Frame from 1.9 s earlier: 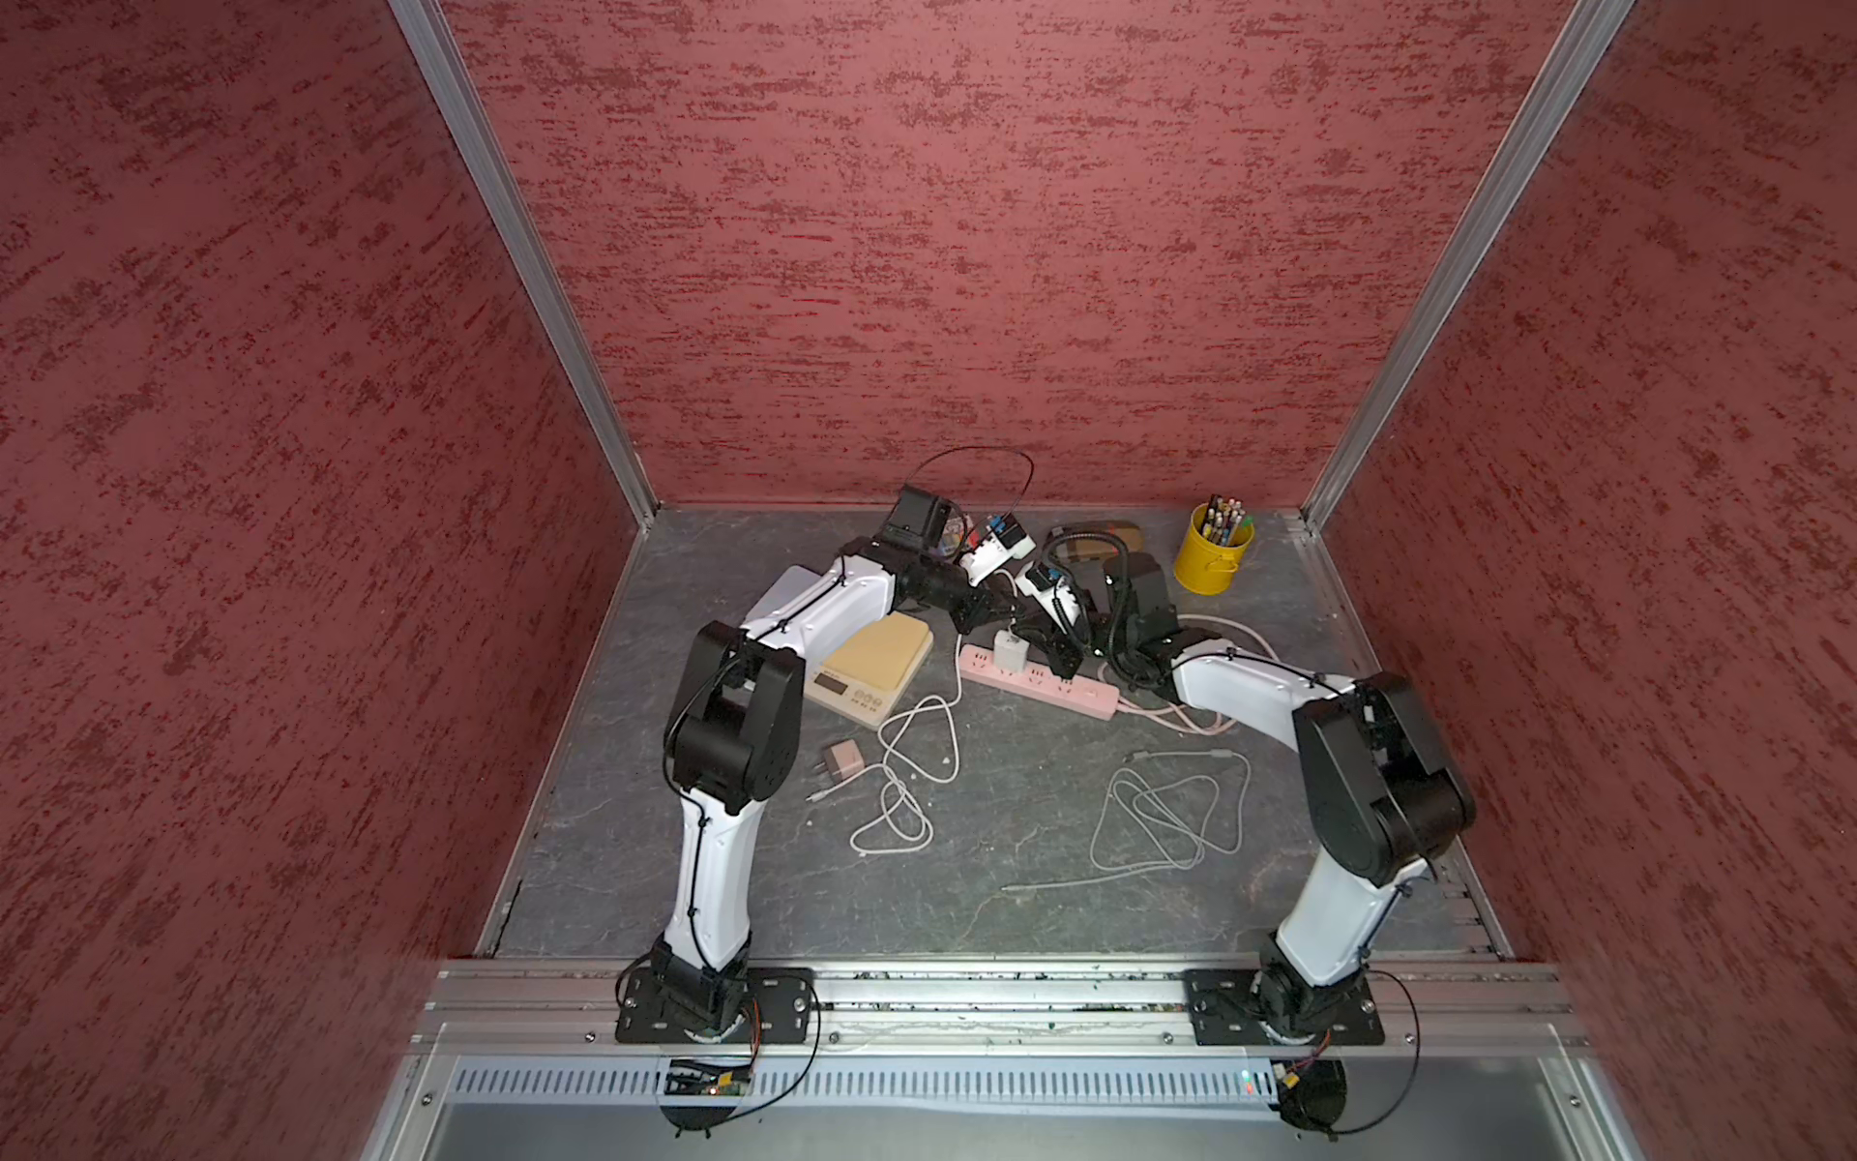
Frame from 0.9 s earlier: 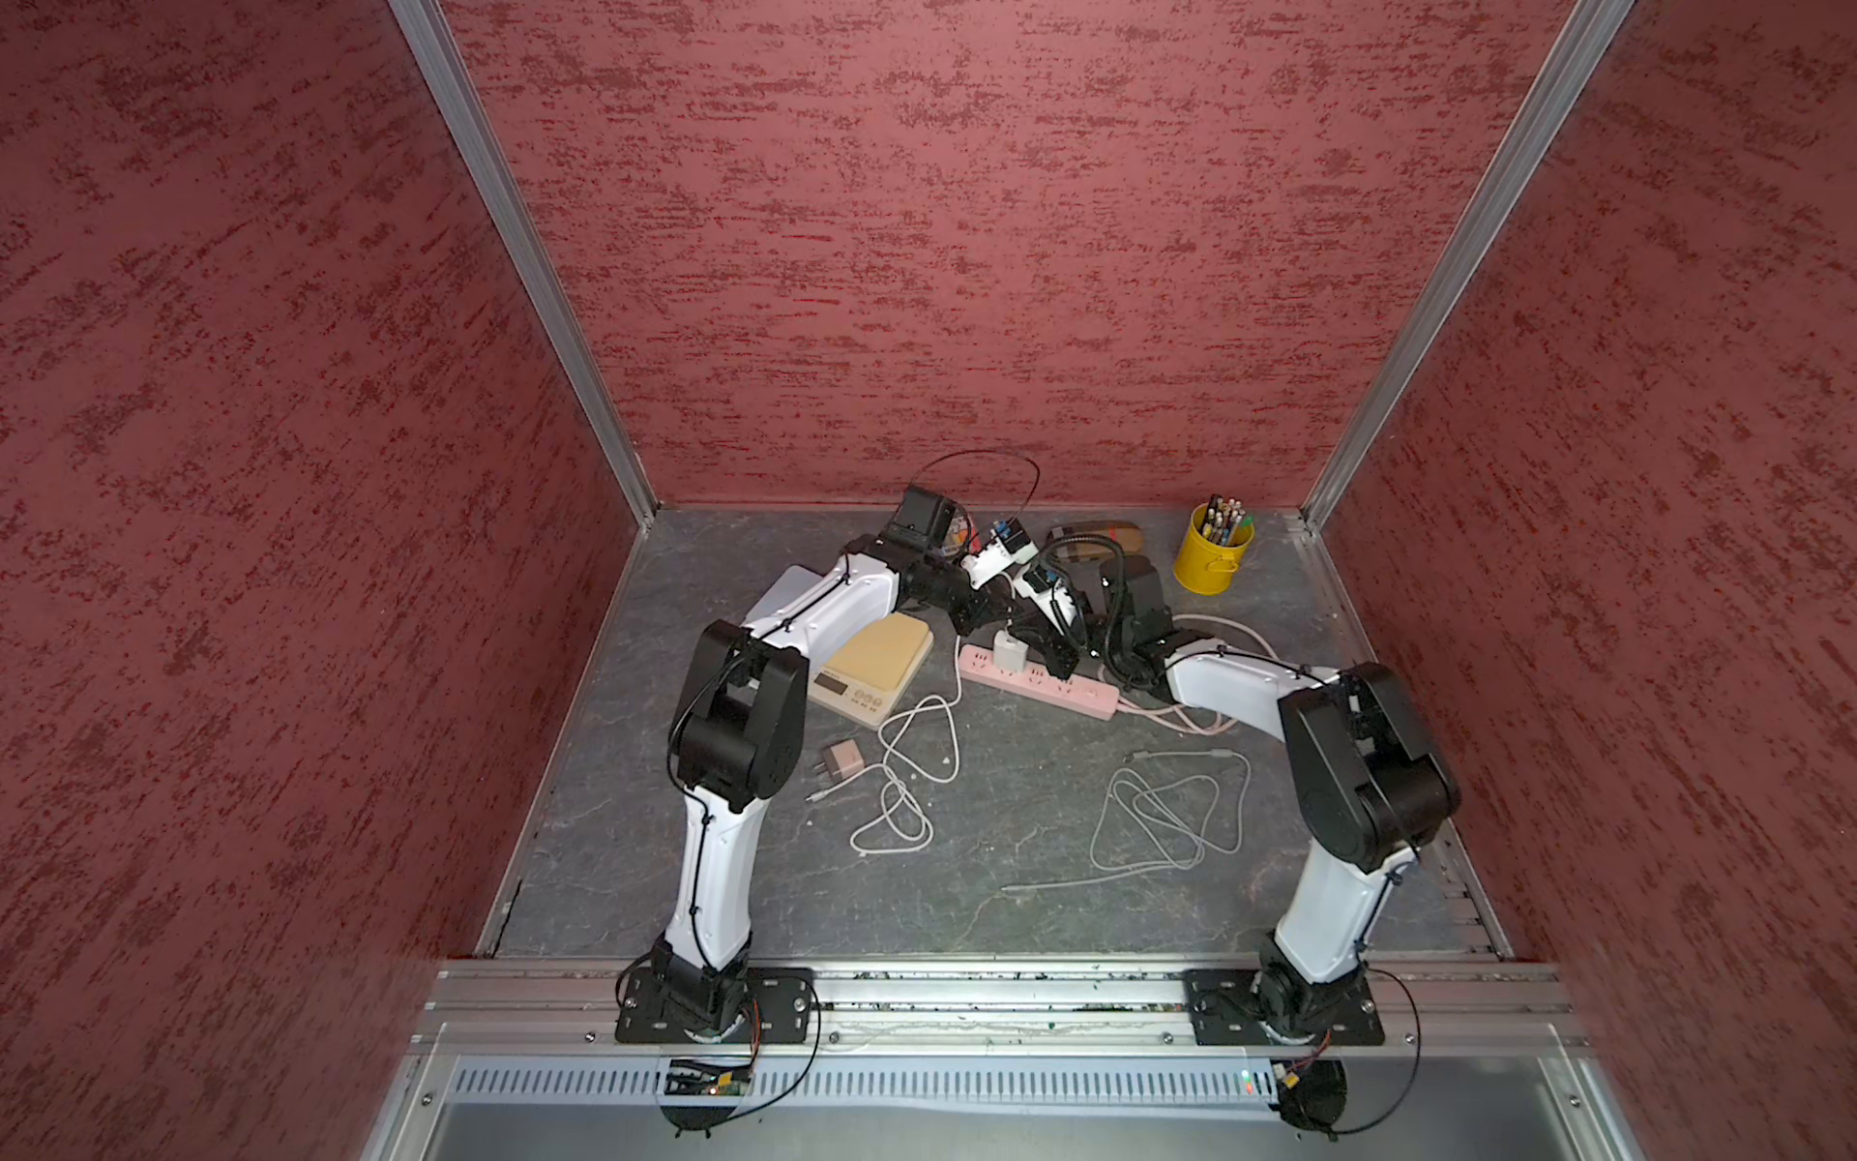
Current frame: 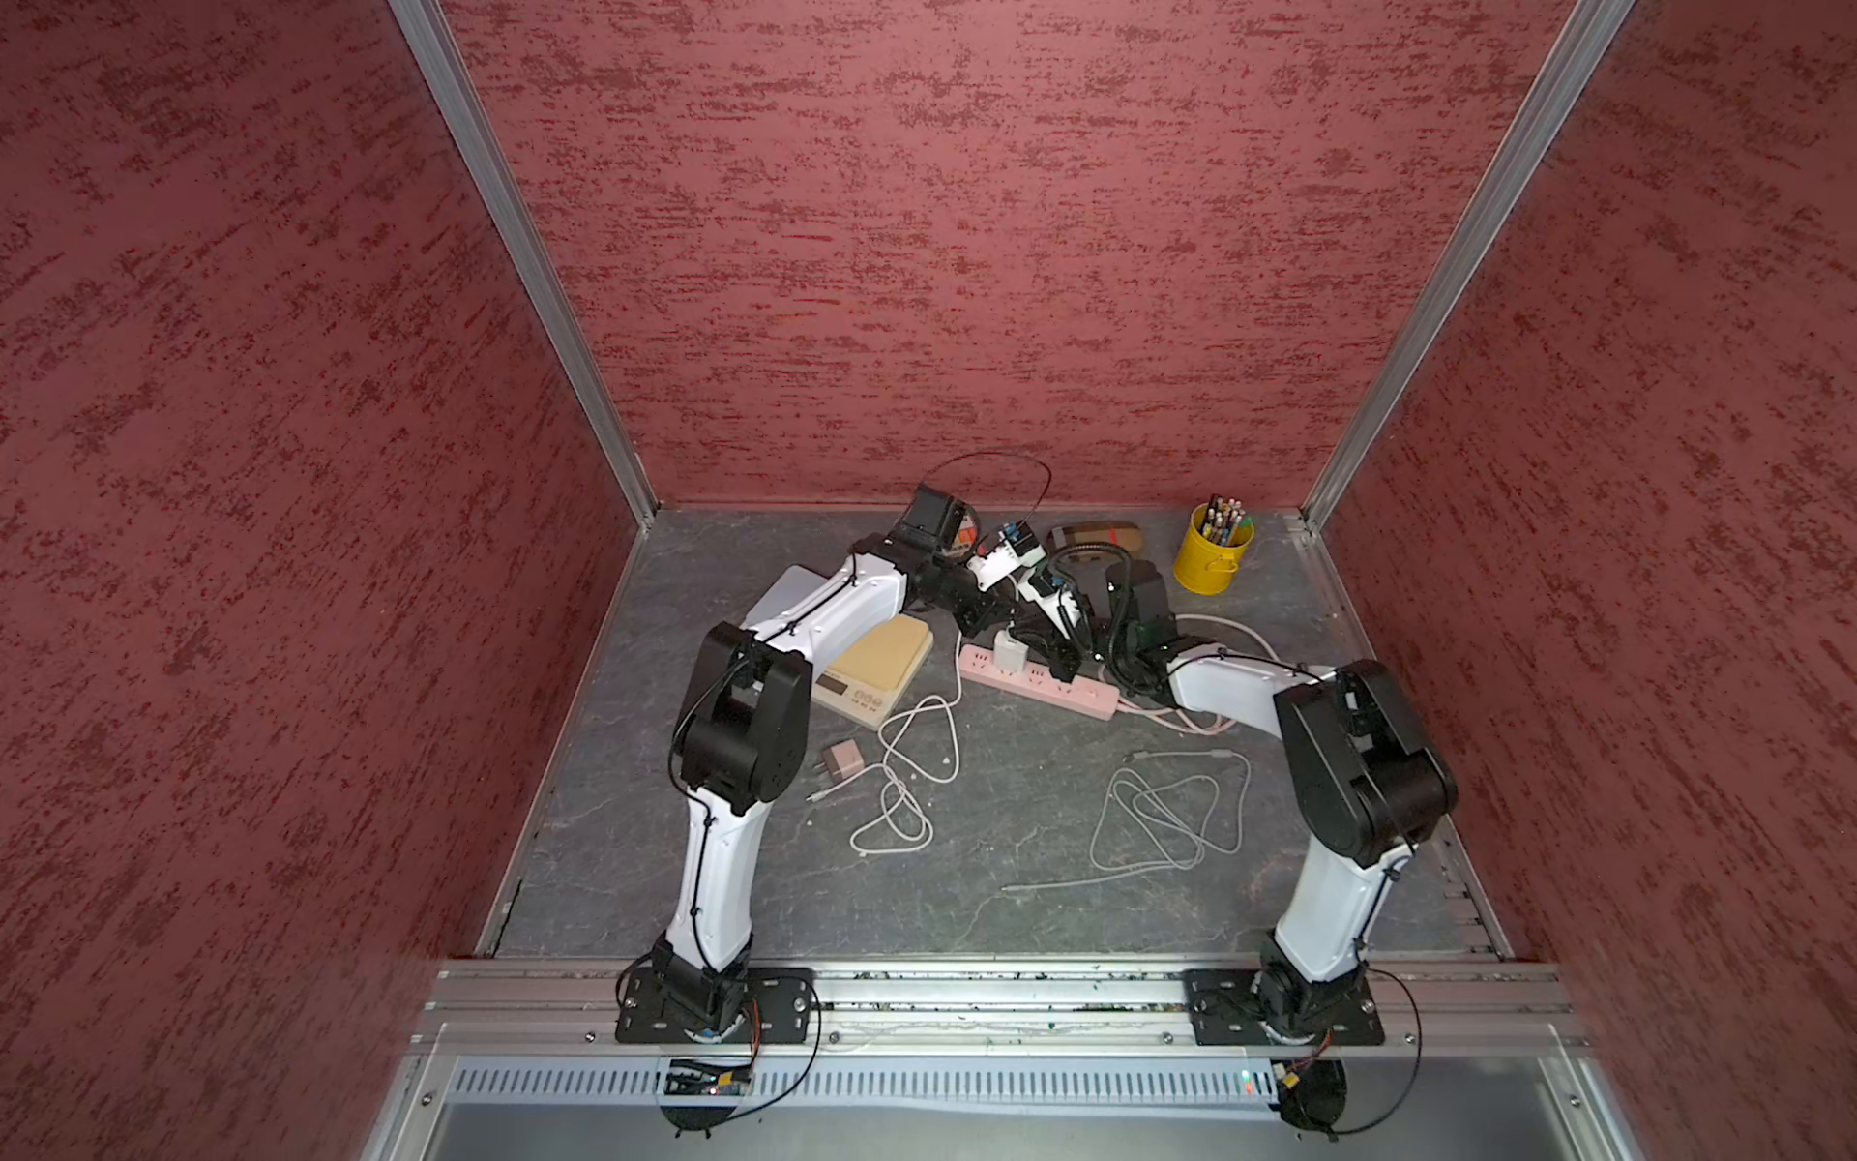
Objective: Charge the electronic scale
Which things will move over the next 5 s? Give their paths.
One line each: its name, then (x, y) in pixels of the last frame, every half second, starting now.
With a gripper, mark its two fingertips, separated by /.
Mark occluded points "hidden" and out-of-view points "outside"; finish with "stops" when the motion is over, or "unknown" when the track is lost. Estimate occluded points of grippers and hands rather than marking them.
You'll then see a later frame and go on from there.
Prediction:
robot's left gripper: (1023, 613)/(1023, 614) (1031, 615)/(1032, 615) (1026, 616)/(1026, 616) (1026, 616)/(1026, 617) (1026, 619)/(1027, 619) (1028, 621)/(1029, 622) (1026, 621)/(1026, 622) (1023, 623)/(1025, 624) (989, 644)/(1015, 664) (909, 671)/(940, 687) (798, 739)/(829, 725)
robot's right gripper: (1011, 632)/(1012, 630) (1014, 634)/(1015, 632) (1009, 634)/(1011, 632) (1010, 635)/(1012, 633) (1012, 638)/(1014, 637) (1013, 638)/(1015, 637) (1012, 639)/(1013, 638) (1011, 640)/(1013, 638) (1013, 675)/(1039, 657) (1027, 662)/(1052, 652) (872, 781)/(889, 747)

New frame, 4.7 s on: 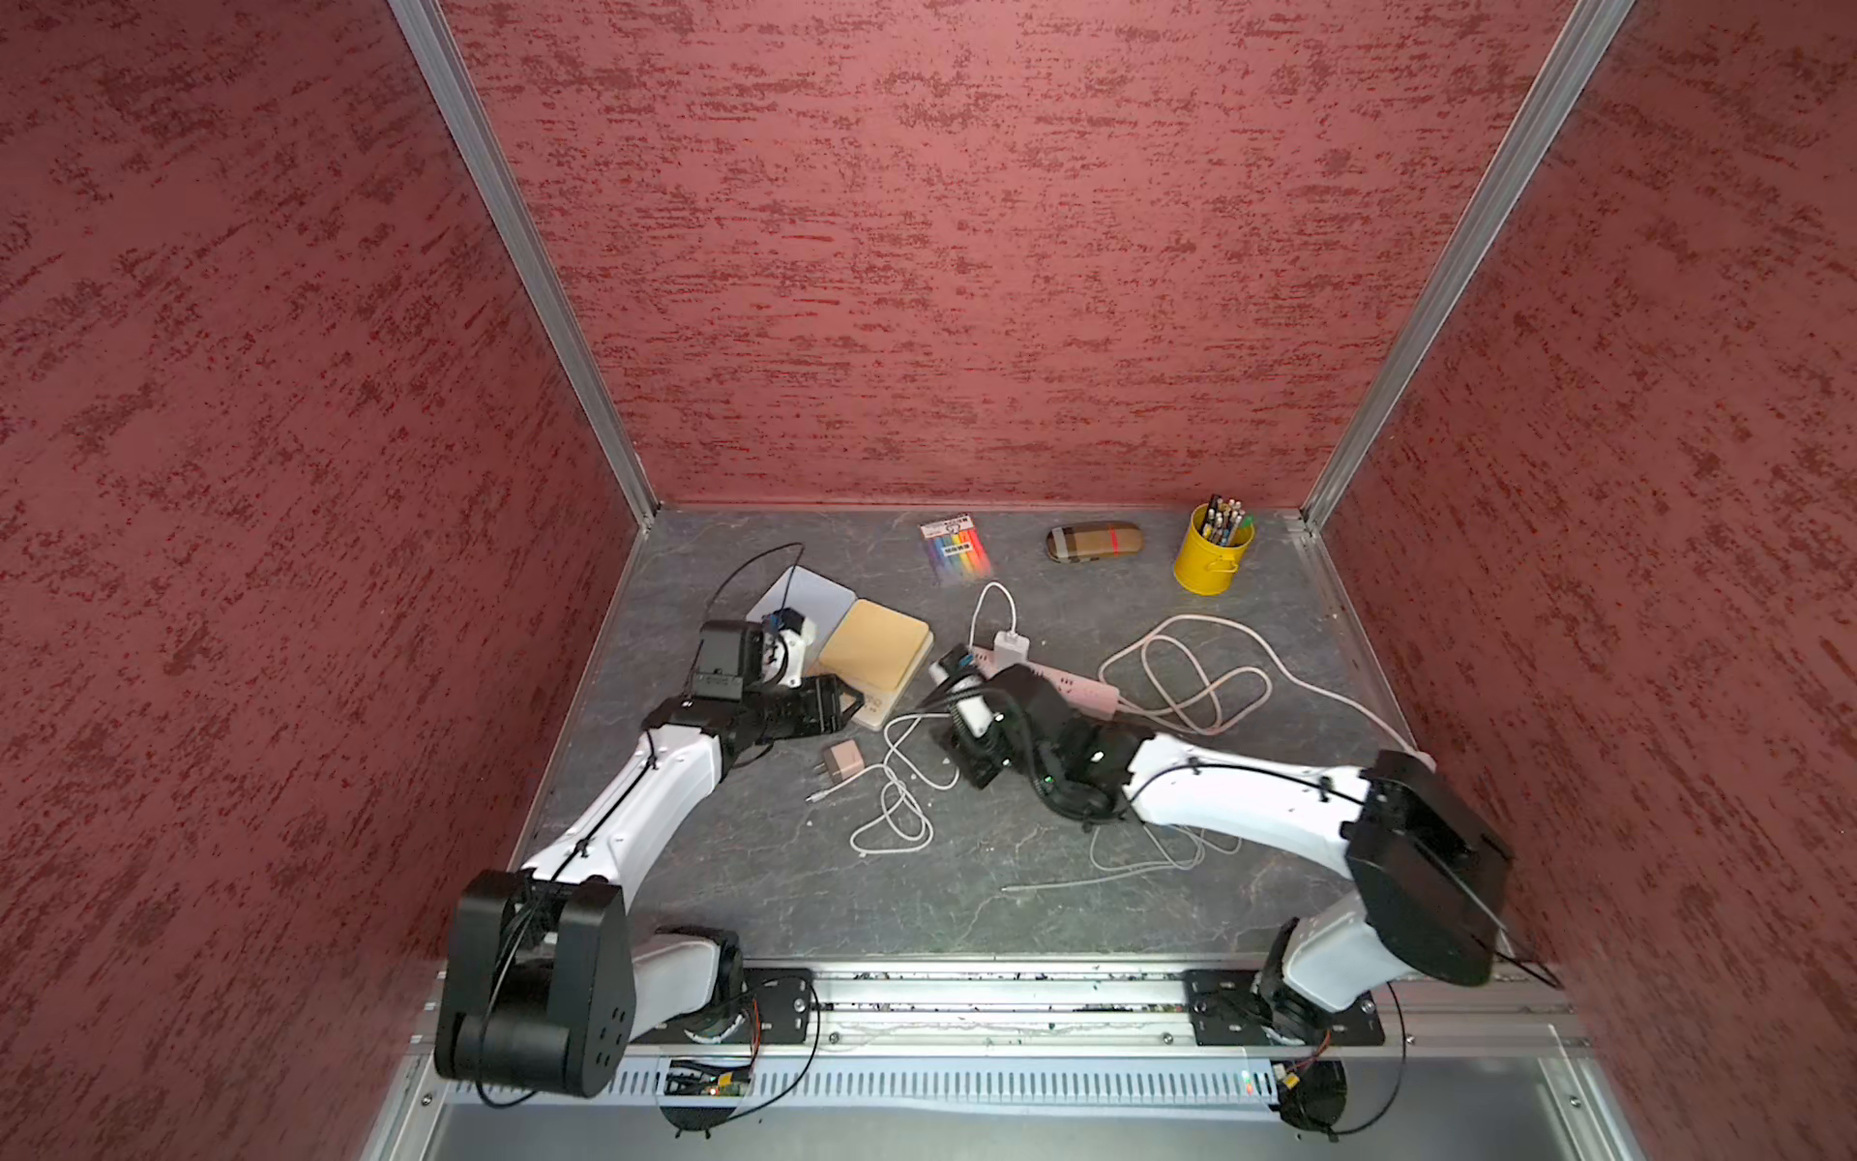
white charging cable: (911, 766) (911, 768) (930, 769) (960, 757) (972, 734) (973, 729) (974, 730) (969, 729) stops
robot's left gripper: (831, 703)/(863, 698) (796, 740)/(826, 725) (797, 734)/(827, 721) (848, 703)/(876, 705) (871, 676)/(893, 689) (887, 658)/(904, 668) (904, 652)/(904, 652) (898, 645)/(898, 645) (895, 663)/(895, 663) stops
robot's right gripper: (938, 729)/(963, 708) (868, 787)/(882, 751) (910, 770)/(910, 769) (944, 735)/(944, 734) (969, 694)/(969, 694) (968, 693)/(968, 693) (967, 688)/(967, 687) (957, 693)/(974, 673) (899, 689)/(914, 657) (900, 692)/(905, 679) (897, 683)/(897, 682)

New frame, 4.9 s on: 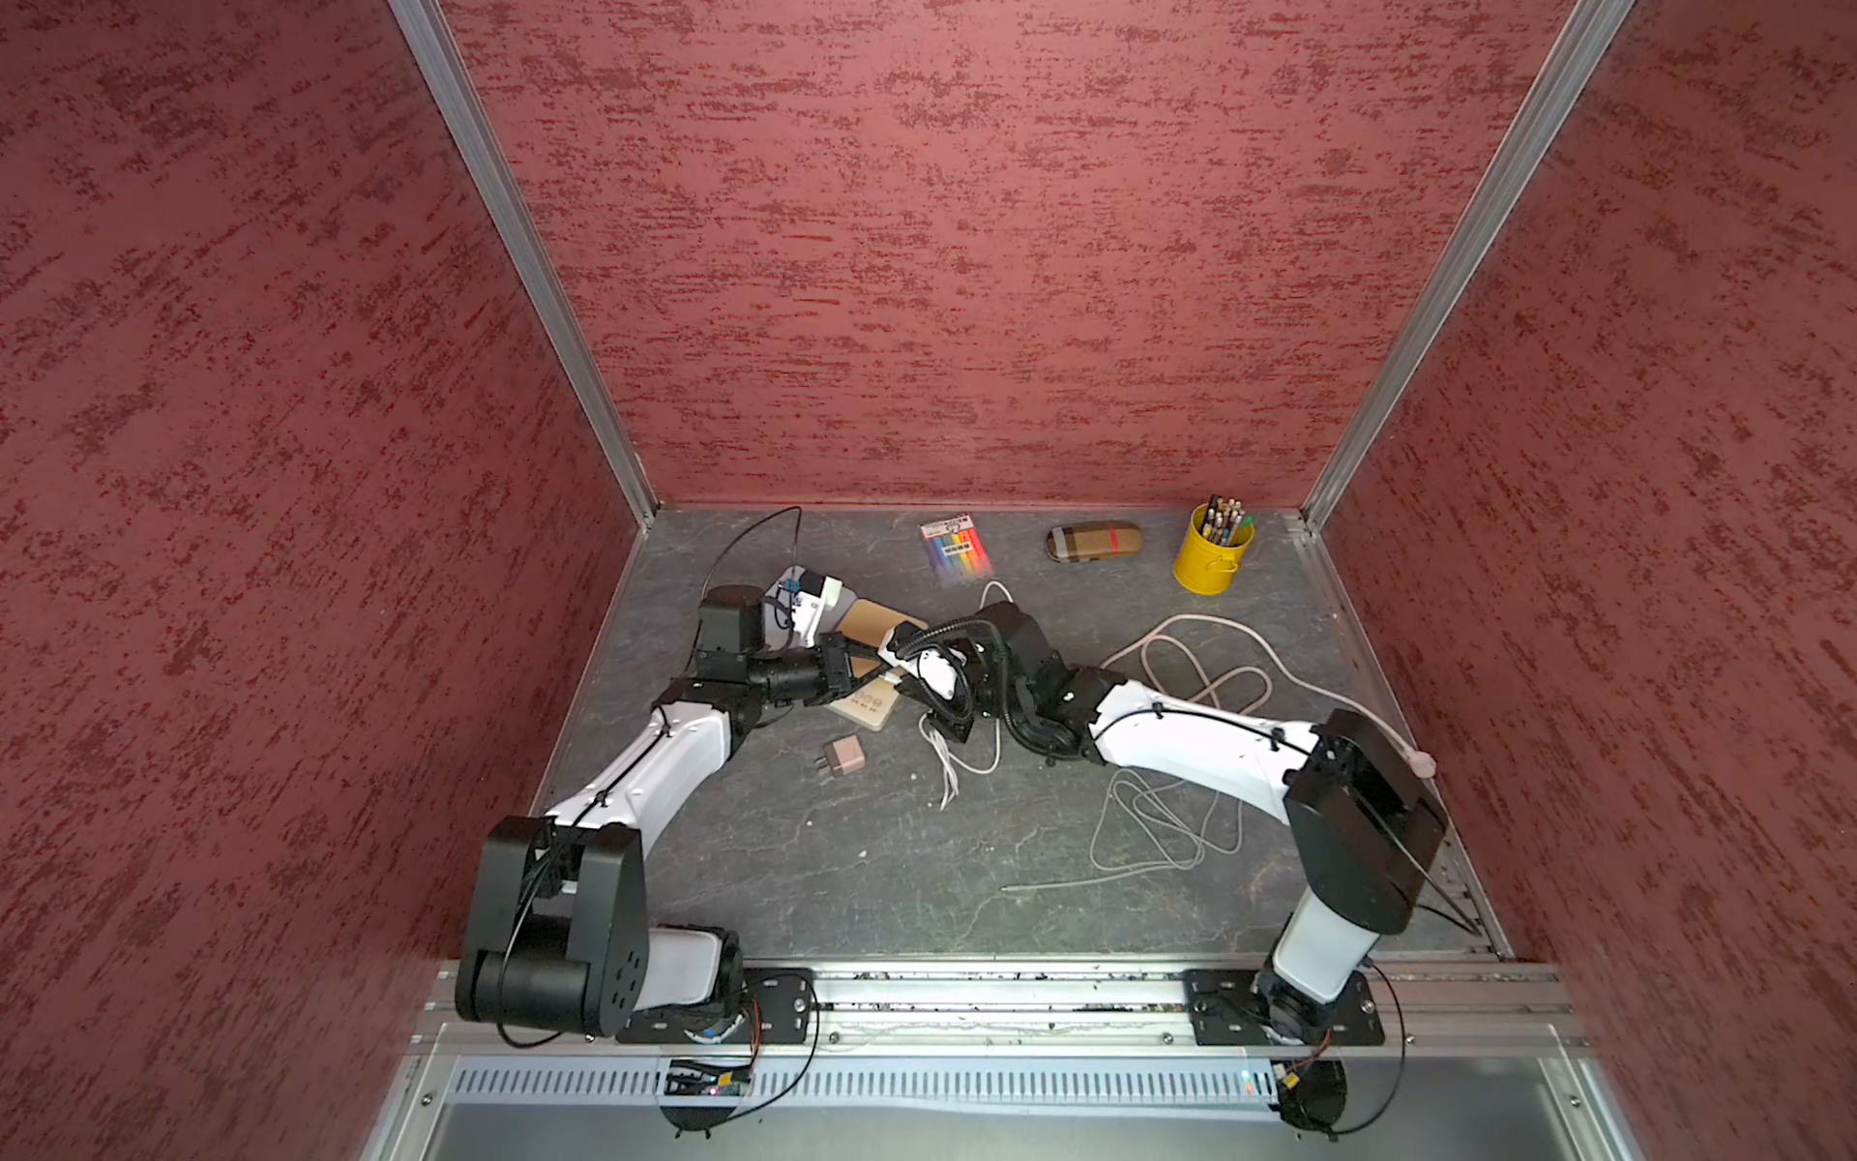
beige electronic scale: (868, 665) (864, 672) (860, 680) (856, 688) (855, 702) (853, 717) (844, 720) (846, 720) (852, 722) (860, 718) (868, 711)
pink charger plug: (844, 755) (844, 757) (844, 759) (844, 760) (840, 778) (836, 795) stops
white charging cable: (957, 731) (957, 744) (957, 757) (957, 769) (975, 780) (992, 790) stops
robot's left gripper: (892, 659)/(893, 658) (851, 619)/(874, 609) (882, 601)/(908, 597) (877, 609)/(904, 608) (833, 648)/(863, 642) (794, 715)/(825, 699) (791, 739)/(820, 720) (794, 756)/(823, 736) (798, 755)/(825, 735) (811, 742)/(833, 726) (819, 735)/(840, 721)
robot's right gripper: (900, 685)/(900, 684) (904, 716)/(905, 715) (921, 720)/(922, 720) (922, 723)/(922, 723) (941, 756)/(942, 756) (933, 773)/(934, 772) stops

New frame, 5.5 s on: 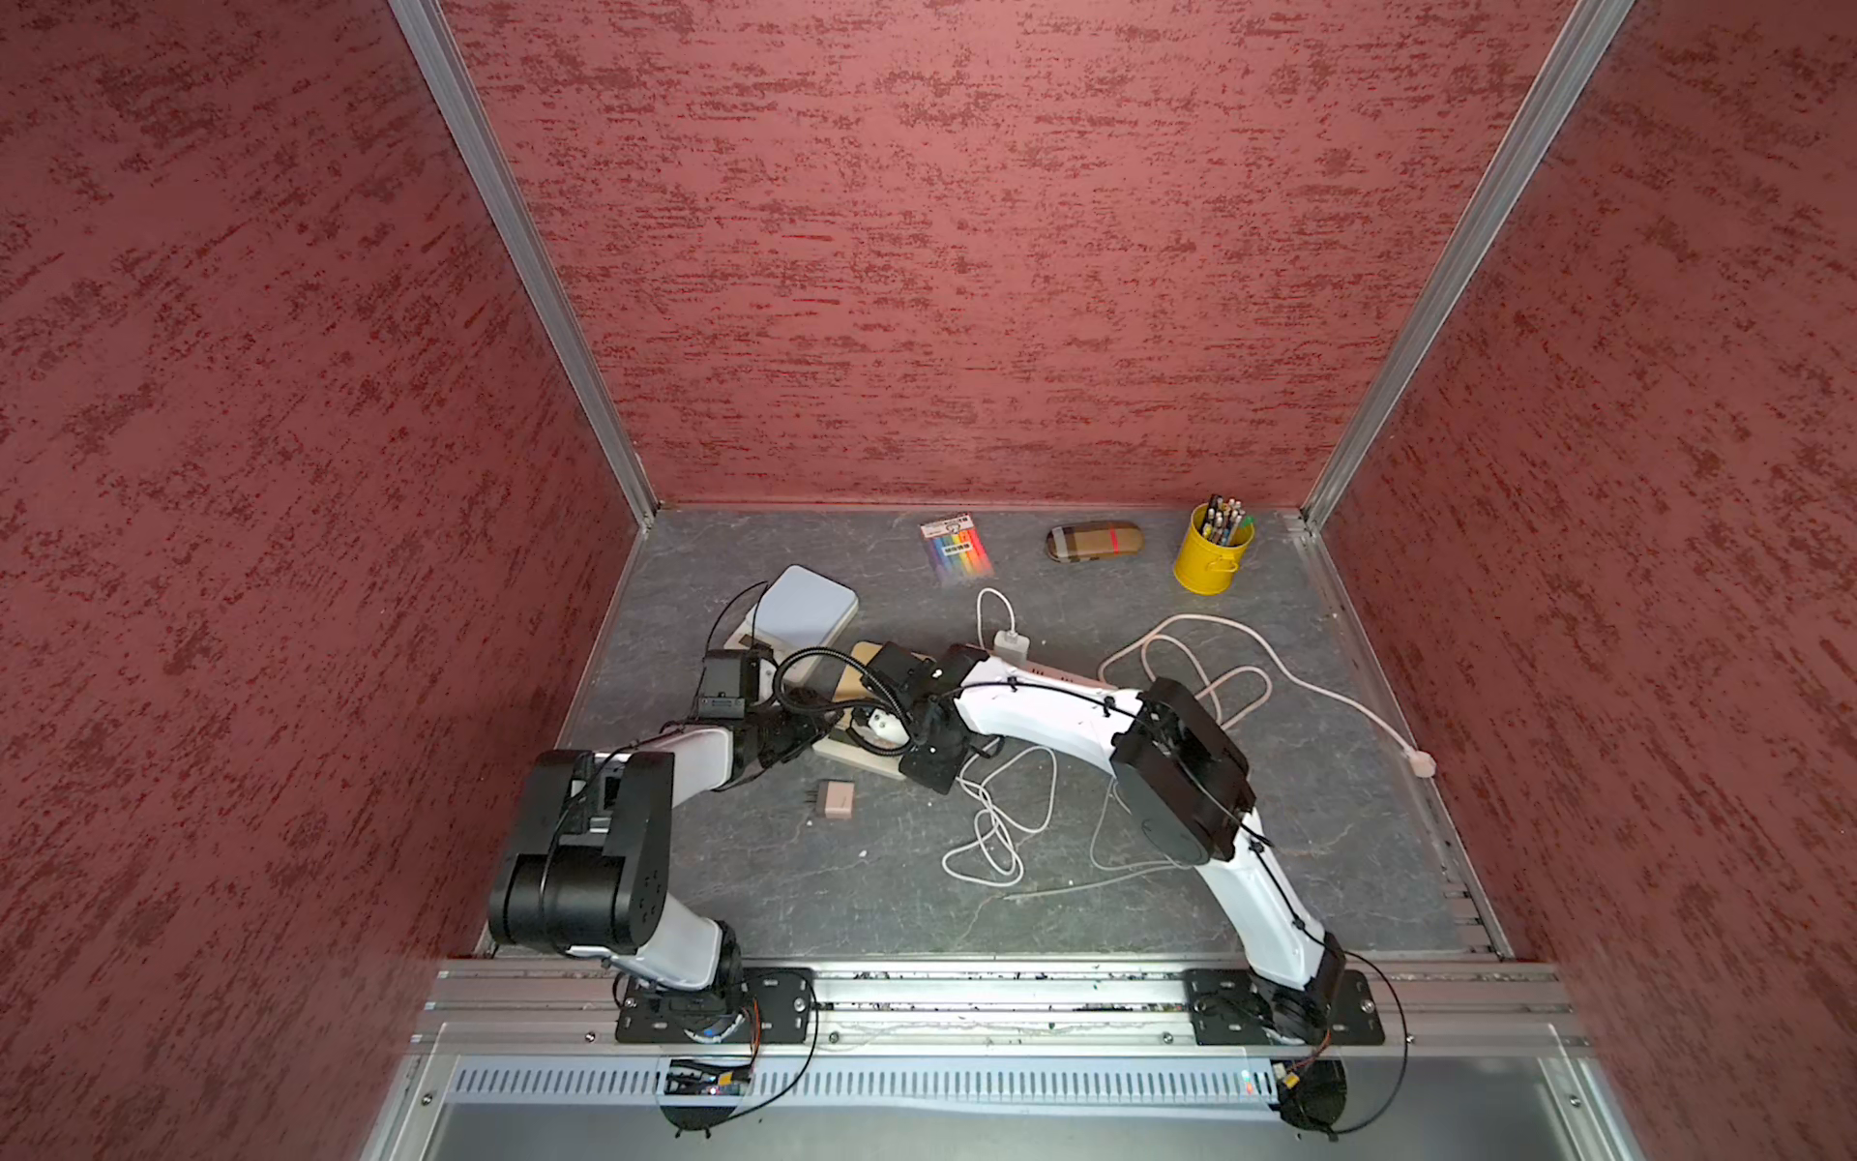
white charging cable: (1001, 792) (998, 789) (989, 787) (989, 787) (989, 783) (986, 776) (978, 772) stops
robot's left gripper: (825, 731)/(845, 717) (822, 733)/(843, 718) (804, 764)/(827, 742) (805, 767)/(828, 744) (808, 766)/(831, 743) (836, 760)/(857, 742) (828, 762)/(855, 742) (787, 712)/(812, 693) (810, 705)/(834, 690) (817, 690)/(838, 678) (820, 687)/(840, 677)
robot's right gripper: (930, 771)/(930, 770) (921, 767)/(926, 757) (914, 759)/(925, 737) (928, 771)/(936, 750) (927, 760)/(928, 757) (913, 748)/(913, 746) (916, 752)/(916, 750) (918, 750)/(918, 749) (917, 743)/(918, 741) stops

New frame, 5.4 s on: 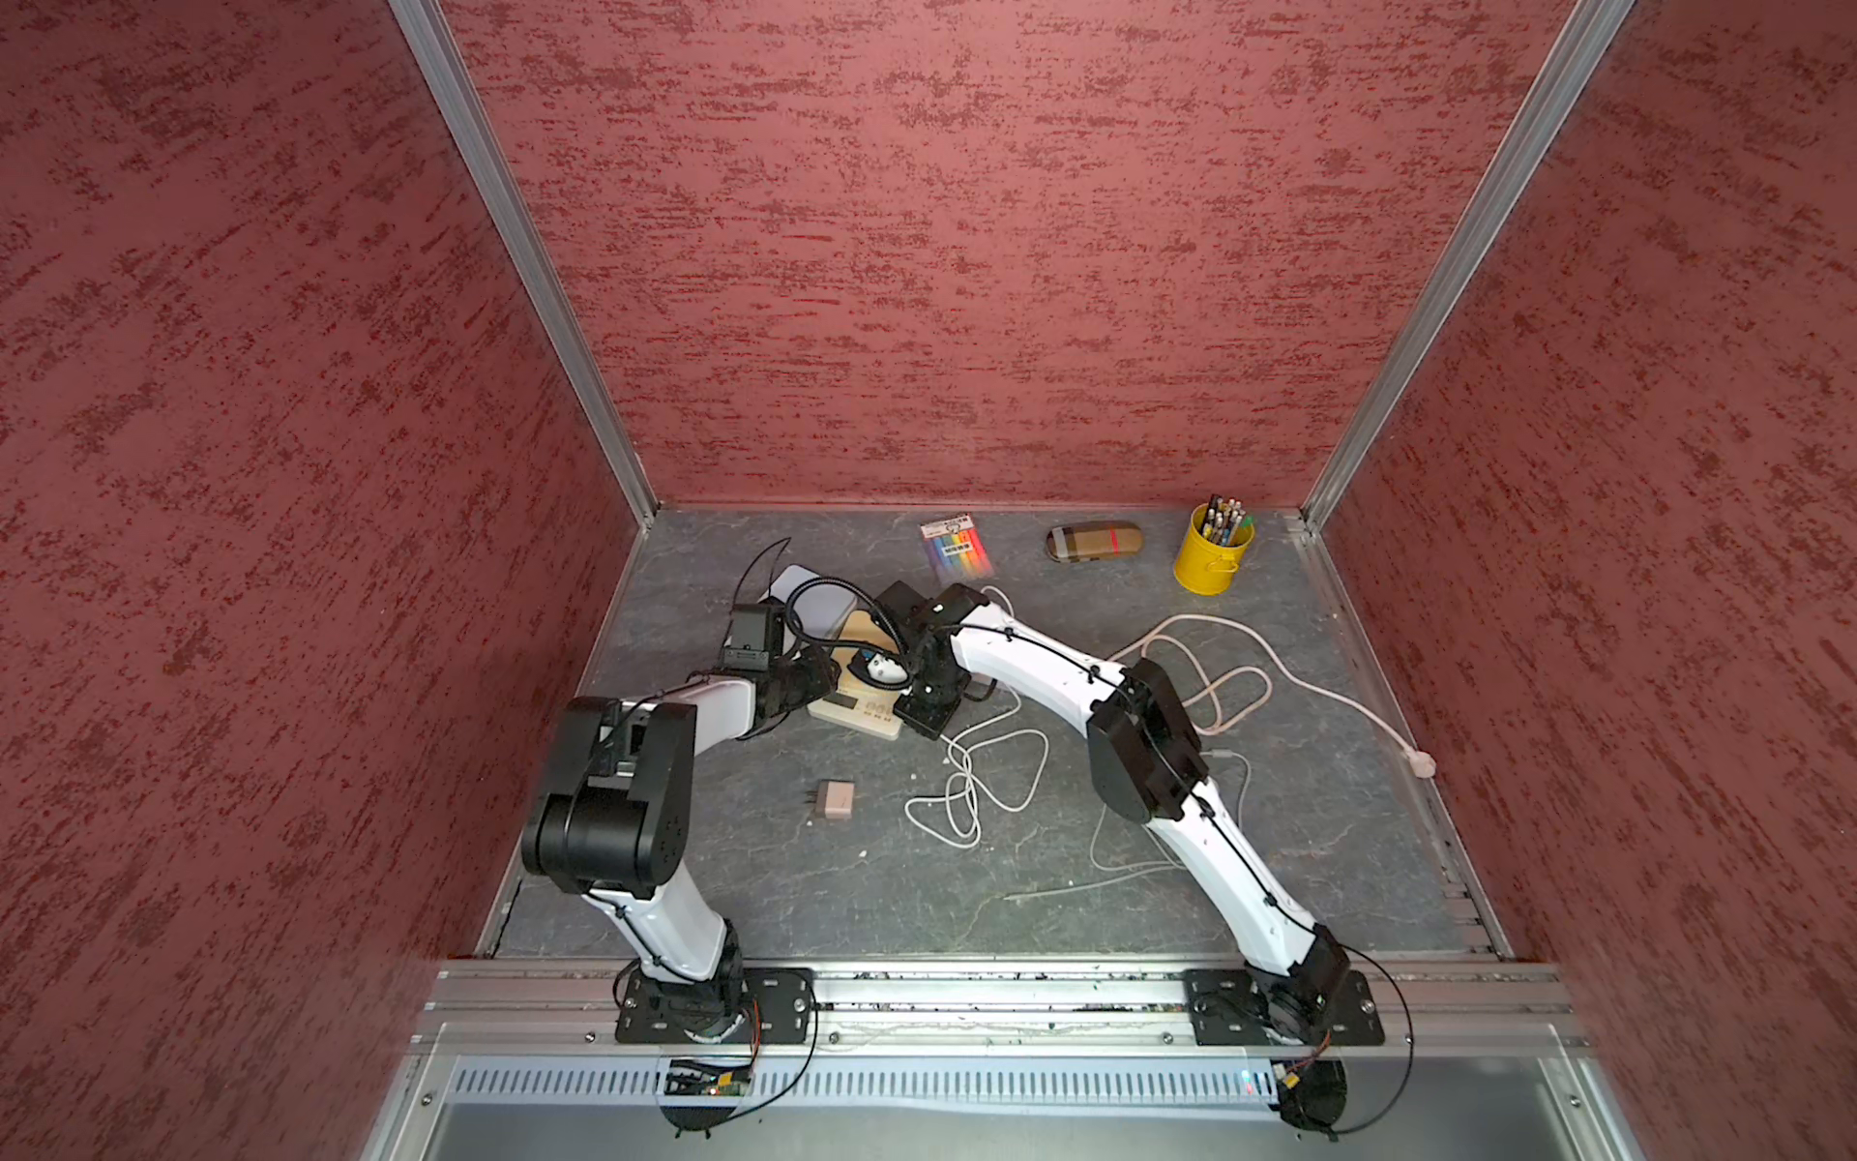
pink charger plug: (836, 798) (836, 798) (836, 798) (836, 798) hidden hidden hidden (908, 742) (957, 710) (960, 708) hidden
robot's left gripper: (822, 683)/(842, 674) (802, 698)/(831, 683) (789, 698)/(821, 683) (845, 704)/(888, 722) (832, 781)/(841, 832) (838, 772)/(839, 822) (846, 783)/(846, 811) (913, 706)/(921, 737) (953, 679)/(963, 708) (949, 679)/(959, 710) (954, 663)/(982, 723)
robot's right gripper: (921, 729)/(922, 727) (908, 723)/(918, 706) (916, 715)/(935, 687) (958, 723)/(987, 691) (1012, 714)/(1053, 691) (1009, 711)/(1051, 691) (1035, 677)/(1077, 669) (965, 676)/(995, 670) (931, 694)/(957, 687) (933, 694)/(944, 690) (1010, 673)/(1019, 658)

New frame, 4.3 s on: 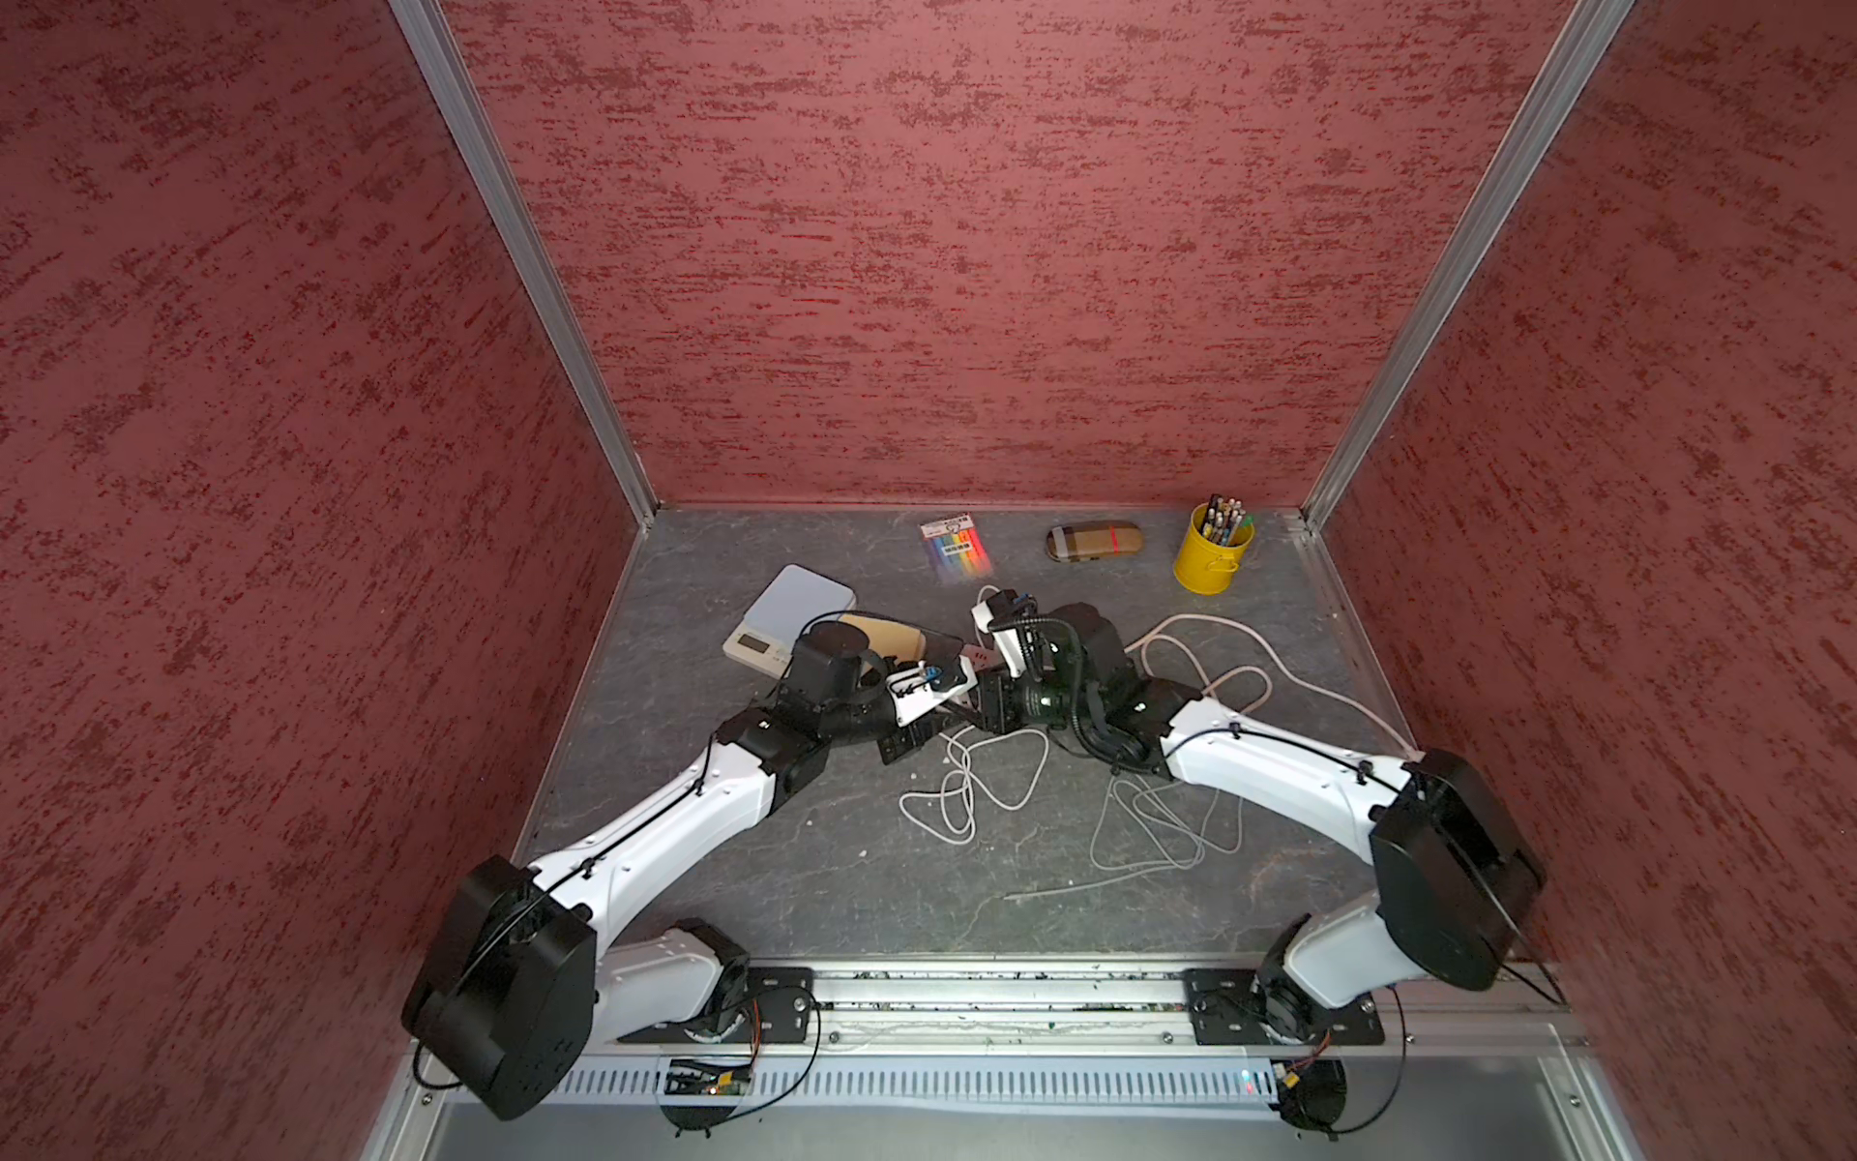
pink charger plug: (960, 708) hidden hidden hidden (1068, 665) (1068, 669) (1068, 670) (1068, 670) (1068, 670) hidden hidden
robot's left gripper: (954, 684)/(964, 714) (950, 666)/(972, 729) (966, 662)/(998, 692) (972, 654)/(1005, 663) (962, 656)/(995, 660) (960, 658)/(993, 661) (960, 664)/(993, 667) (955, 658)/(988, 667) (1007, 675)/(1036, 713) (1108, 718)/(1125, 752) (1120, 730)/(1134, 754)
robot's right gripper: (937, 698)/(950, 694) (950, 696)/(960, 686) (1065, 672)/(1072, 657) (1069, 658)/(1072, 644) (1066, 673)/(1069, 659) (1065, 674)/(1068, 661) (1065, 683)/(1069, 669) (1058, 691)/(1066, 668) (1080, 582)/(1121, 548) (1207, 682)/(1258, 695) (1191, 699)/(1232, 718)

